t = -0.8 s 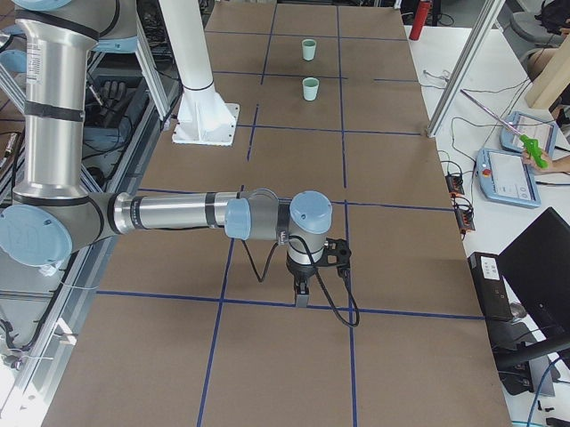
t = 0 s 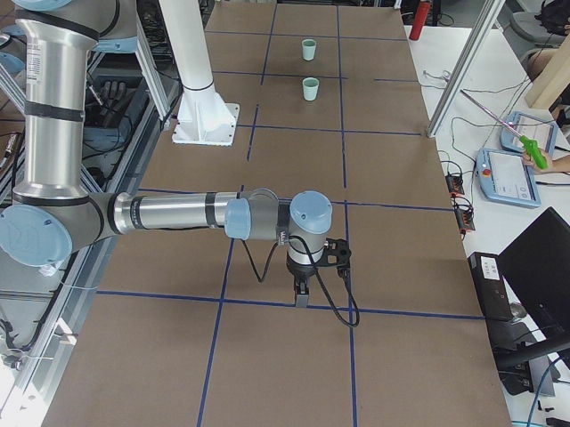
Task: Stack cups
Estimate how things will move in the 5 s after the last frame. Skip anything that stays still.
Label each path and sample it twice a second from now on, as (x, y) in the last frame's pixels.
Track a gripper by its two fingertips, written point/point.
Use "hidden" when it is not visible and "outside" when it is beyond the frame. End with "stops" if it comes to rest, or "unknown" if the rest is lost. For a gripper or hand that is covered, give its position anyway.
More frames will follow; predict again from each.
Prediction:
pale green cup: (308, 50) (308, 50) (308, 50) (308, 50) (308, 50) (308, 50) (313, 43) (319, 34) (320, 38) (315, 54) (313, 67)
right gripper: outside outside (316, 32)/(316, 28) (313, 37)/(313, 33) (311, 42)/(311, 38) (309, 46)/(309, 43) (313, 38)/(313, 36) (318, 29)/(318, 27) (319, 33)/(319, 31) (314, 49)/(314, 47) (312, 61)/(312, 60)

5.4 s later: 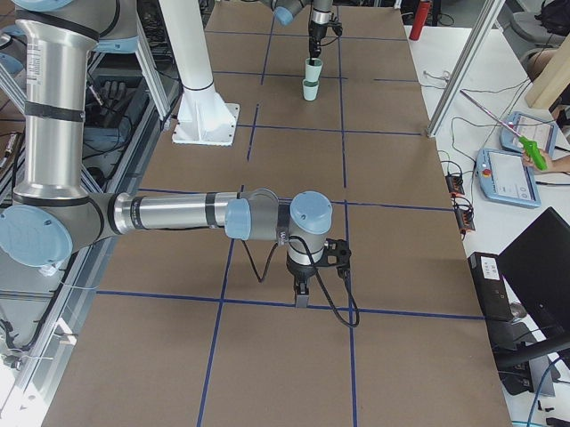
pale green cup: (313, 70) (311, 78) (309, 85) stops
right gripper: (313, 65)/(313, 63) (314, 67)/(314, 64) (315, 69)/(315, 64) (319, 58)/(319, 53) (329, 33)/(329, 29) (335, 20)/(335, 15) outside outside outside outside outside

